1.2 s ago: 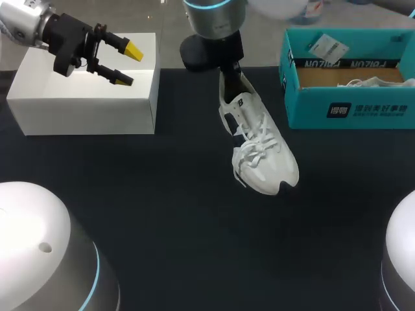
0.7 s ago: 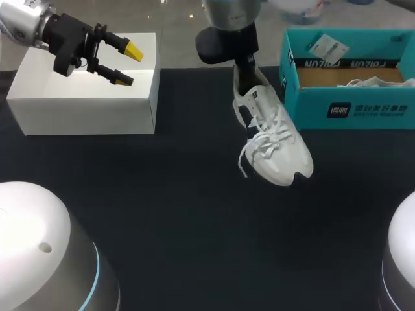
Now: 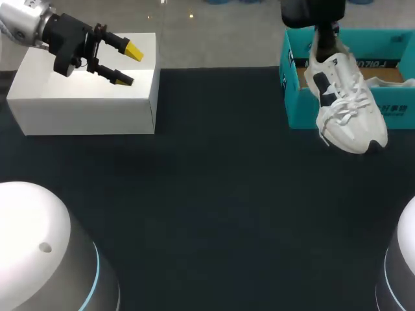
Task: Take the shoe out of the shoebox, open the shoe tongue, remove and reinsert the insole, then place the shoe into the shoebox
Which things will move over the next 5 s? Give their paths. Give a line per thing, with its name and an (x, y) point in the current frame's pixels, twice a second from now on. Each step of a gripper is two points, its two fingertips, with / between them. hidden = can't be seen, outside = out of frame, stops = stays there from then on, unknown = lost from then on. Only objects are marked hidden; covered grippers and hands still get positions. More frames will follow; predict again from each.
white sneaker: (346, 97) (357, 91) (368, 85) (394, 72) (402, 64) (399, 56) (392, 48) (378, 39) (361, 29) (358, 19) (354, 33)
robot's right gripper: (323, 52)/(322, 47) (340, 47)/(340, 43) (354, 41)/(354, 37) (390, 27)/(389, 23) (403, 20)/(403, 16) (402, 18)/(401, 14) (404, 8)/(404, 4) (406, 3)/outside (409, 6)/(414, 4) (410, 5)/outside (407, 23)/(412, 22)

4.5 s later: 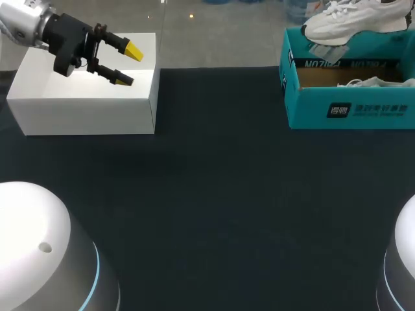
white sneaker: (358, 19) (354, 33) (354, 48) (354, 60) (352, 68) stops
robot's left gripper: (141, 59)/(133, 82) (141, 59)/(133, 82) (141, 59)/(133, 82) (141, 59)/(133, 82) (141, 59)/(133, 82) (141, 59)/(133, 82) (141, 59)/(133, 82) (141, 59)/(133, 82) (141, 59)/(133, 82) (152, 26)/(137, 57) (158, 12)/(145, 47)
robot's right gripper: (410, 5)/outside (407, 23)/(412, 22) (402, 46)/(407, 45) (402, 59)/(407, 58) (397, 70)/(401, 69) (392, 71)/(403, 70) (381, 47)/(411, 47) (370, 45)/(402, 46) (365, 56)/(396, 56) (362, 71)/(394, 71) (352, 88)/(384, 84)

